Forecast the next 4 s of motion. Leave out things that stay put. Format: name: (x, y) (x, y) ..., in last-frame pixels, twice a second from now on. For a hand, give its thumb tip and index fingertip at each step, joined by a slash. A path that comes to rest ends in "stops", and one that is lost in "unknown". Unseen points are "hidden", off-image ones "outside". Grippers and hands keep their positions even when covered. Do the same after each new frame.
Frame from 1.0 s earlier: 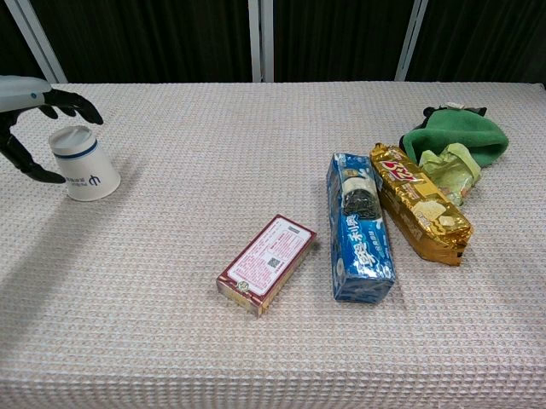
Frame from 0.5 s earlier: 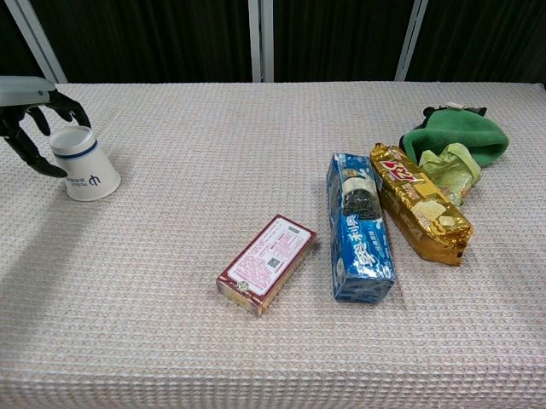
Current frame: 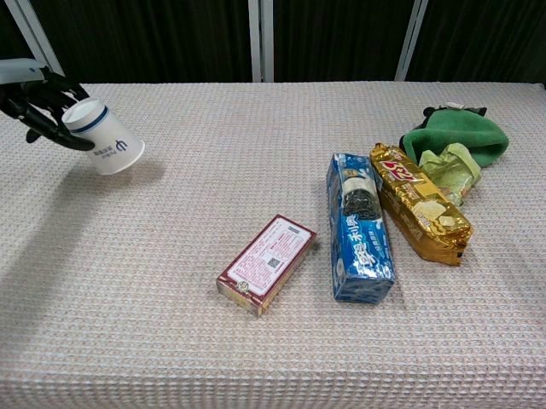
white paper cup: (105, 138) (96, 152) (87, 157) (89, 156) (91, 152) (96, 137) (93, 144) stops
five-fingered robot hand: (93, 147)/(90, 99) (84, 164)/(70, 122) (49, 174)/(72, 123) (59, 172)/(94, 120) (90, 177)/(107, 128) (112, 156)/(98, 105) (99, 152)/(88, 103) (82, 144)/(79, 89) outside

